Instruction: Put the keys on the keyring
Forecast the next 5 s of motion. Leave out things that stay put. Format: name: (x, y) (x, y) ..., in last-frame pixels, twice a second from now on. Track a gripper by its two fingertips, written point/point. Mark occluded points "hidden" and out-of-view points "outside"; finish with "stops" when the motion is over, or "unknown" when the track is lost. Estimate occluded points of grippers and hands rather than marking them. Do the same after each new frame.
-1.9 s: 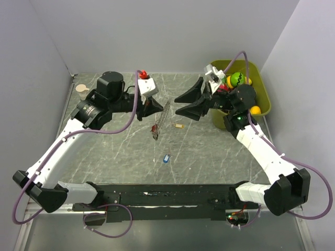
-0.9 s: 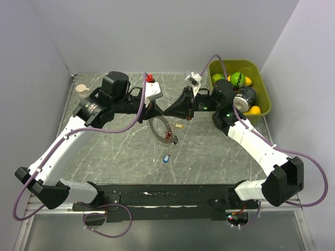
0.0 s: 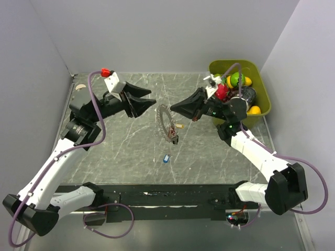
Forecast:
large metal keyring disc: (165, 123) (177, 129) (184, 138) (184, 139) (184, 139) (184, 139) (180, 139) (173, 141) (170, 143) (172, 140) (173, 136)
key with red tag: (172, 134) (184, 137) (198, 128) (198, 128) hidden (199, 129) hidden hidden (189, 143) stops
key with black tag: (175, 140) (191, 141) (202, 137) (203, 137) (203, 137) hidden hidden hidden (185, 155) (185, 154) (184, 152)
robot's left gripper: (151, 92)/(156, 100) (157, 95)/(159, 103) (162, 95)/(166, 101) (158, 107)/(165, 110) (153, 126)/(162, 124) (163, 129)/(170, 128) (168, 133)/(169, 133) (162, 131)/(163, 131) (151, 130)/(159, 130) (154, 144)/(160, 142) (160, 132)/(160, 132)
robot's right gripper: (171, 107)/(171, 107) (176, 97)/(176, 97) (177, 99)/(177, 99) (178, 114)/(184, 111) (184, 136)/(196, 137) (192, 139)/(200, 141) (192, 144)/(194, 144) (176, 153)/(177, 153) (179, 135)/(187, 136) (181, 139)/(187, 140) (182, 144)/(184, 144)

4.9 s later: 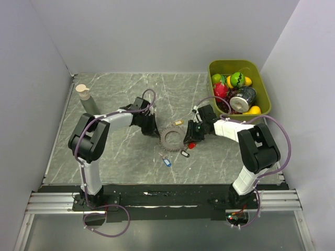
large metal keyring disc: (173, 138) (172, 132) (171, 125) (171, 125) (168, 134) (166, 140) stops
key with red tag: (192, 145) (189, 141) (186, 136) (186, 136) (176, 150) (169, 157) stops
key with black tag: (185, 154) (181, 147) (178, 141) (177, 140) (166, 149) (160, 154) stops
key with yellow tag: (178, 123) (177, 117) (176, 112) (174, 110) stops
robot's left gripper: (159, 137)/(159, 137) (157, 120)/(161, 119) (148, 124)/(156, 124) (148, 133)/(156, 132) (147, 134)/(155, 132) (147, 134)/(154, 132) (154, 134)/(161, 133) (161, 136)/(168, 136) stops
robot's right gripper: (184, 142)/(187, 142) (171, 149)/(174, 150) (176, 129)/(179, 130) (184, 123)/(184, 123) (175, 142)/(175, 142) (174, 133)/(174, 133) (179, 146)/(189, 146) (183, 150)/(186, 150) (178, 151)/(182, 150) (175, 149)/(180, 148) (174, 148)/(179, 147)

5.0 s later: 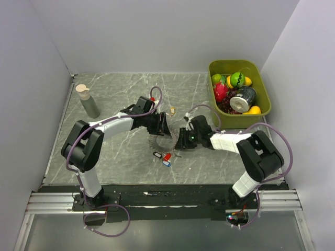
large metal keyring disc: (164, 140) (164, 140) (164, 140) (164, 140) (163, 140) (163, 140) (166, 135) (167, 130) stops
key with red tag: (167, 156) (167, 156) (167, 156) (167, 156) (167, 156) (167, 156) (167, 140) (169, 133) (172, 135) (171, 134) (170, 131)
key with black tag: (158, 155) (158, 155) (158, 155) (157, 155) (157, 155) (156, 154) (160, 146) (164, 140) stops
robot's left gripper: (164, 135)/(170, 135) (165, 135)/(171, 135) (166, 139)/(171, 140) (163, 136)/(169, 137) (163, 132)/(169, 133) (162, 131)/(168, 132) (156, 113)/(162, 114) (156, 101)/(160, 105) (163, 111)/(164, 117) (167, 118)/(167, 122) (168, 119)/(169, 120)
robot's right gripper: (175, 148)/(179, 147) (176, 145)/(180, 146) (176, 147)/(179, 148) (171, 148)/(174, 149) (170, 149)/(173, 149) (170, 150)/(170, 150) (167, 129)/(167, 129) (170, 117)/(170, 117) (171, 120)/(171, 120) stops

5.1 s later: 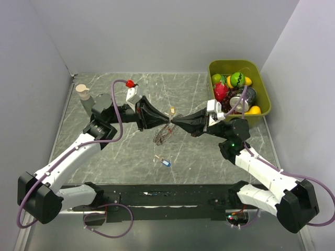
large metal keyring disc: (167, 130) (167, 130) (160, 126) (138, 119) (132, 115) (132, 121) (135, 120) (137, 121) (140, 125) (146, 132) (151, 136)
key with red tag: (170, 131) (169, 128) (166, 128) hidden (134, 113) (136, 117) (136, 120) (137, 119) (142, 123) (148, 131) (154, 135)
key with black tag: (163, 138) (161, 135) (166, 133) (149, 118) hidden (140, 125) (139, 127) (141, 128) (146, 131) (152, 138) (155, 143)
key with blue tag: (165, 162) (165, 162) (165, 162) (165, 162) (165, 162) (165, 162) (165, 163) hidden (165, 141) (167, 138) (167, 127)
robot's left gripper: (169, 119)/(169, 120) (170, 118)/(170, 118) (160, 115)/(160, 115) (135, 106)/(135, 106) (126, 105)/(126, 105) (129, 108)/(129, 108) (130, 110)/(130, 110) (130, 111)/(130, 111) (134, 115)/(134, 115) (142, 124)/(142, 124) (150, 125)/(150, 125)
robot's right gripper: (171, 120)/(171, 120) (172, 119)/(172, 118) (178, 119)/(188, 104) (165, 132)/(178, 128) (159, 156)/(169, 155) (161, 159)/(165, 159) (161, 161)/(163, 161) (163, 160)/(163, 160) (165, 141)/(165, 141) (170, 137)/(170, 137) (169, 122)/(169, 122)

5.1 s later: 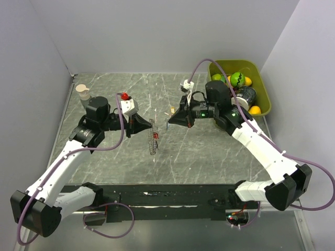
large metal keyring disc: (152, 137) (155, 137) (156, 137) (158, 135) (158, 134) (158, 135) (157, 137) (155, 134) (156, 135) (160, 138) (160, 139)
key with red tag: (155, 136) (159, 138) (160, 137) (161, 136) (159, 135) (158, 135) (160, 138) (157, 138) (157, 138) (161, 141) (160, 141)
key with blue tag: (167, 125) (164, 127) (164, 129) (164, 130) (162, 133) (161, 133) (164, 131) (162, 133) (164, 135) stops
robot's left gripper: (152, 126)/(152, 126) (156, 127)/(156, 127) (157, 127)/(157, 127) (157, 125)/(157, 125) (158, 125)/(158, 125) (158, 125)/(158, 125) (157, 127)/(157, 127) (157, 127)/(157, 127) (158, 127)/(158, 127) (159, 126)/(159, 126) (160, 129)/(160, 129)
robot's right gripper: (168, 121)/(168, 121) (163, 123)/(163, 123) (162, 124)/(162, 124) (162, 125)/(162, 125) (161, 127)/(161, 127) (161, 127)/(161, 127) (162, 126)/(162, 126) (162, 128)/(162, 128) (163, 130)/(163, 130) (167, 130)/(172, 118) (165, 130)/(169, 117)

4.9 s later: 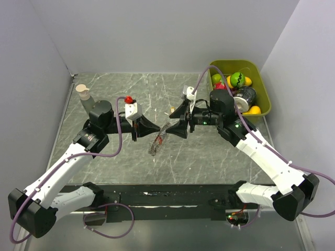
key with red tag: (160, 141) (162, 142) (163, 143) (162, 142) (163, 139) (168, 137) (169, 139) (169, 140) (168, 142) (167, 141) (165, 140)
key with black tag: (155, 148) (156, 149) (157, 149) (156, 147) (158, 146) (164, 145) (165, 146) (165, 147) (165, 149) (163, 148) (161, 147)
key with blue tag: (163, 136) (165, 137) (166, 137) (166, 136) (167, 134) (170, 131) (172, 133) (172, 134) stops
robot's left gripper: (160, 129)/(160, 129) (161, 132)/(161, 132) (162, 131)/(162, 131) (162, 129)/(162, 129) (161, 125)/(161, 125) (158, 118)/(160, 126) (163, 121)/(164, 126) (167, 126)/(167, 126) (167, 129)/(167, 129) (165, 128)/(165, 128) (163, 125)/(163, 125)
robot's right gripper: (166, 130)/(169, 117) (164, 130)/(167, 116) (164, 132)/(165, 120) (162, 129)/(162, 129) (162, 125)/(162, 125) (166, 124)/(166, 124) (167, 127)/(167, 127) (167, 126)/(167, 126) (168, 127)/(171, 119) (173, 124)/(175, 112) (174, 131)/(173, 119)

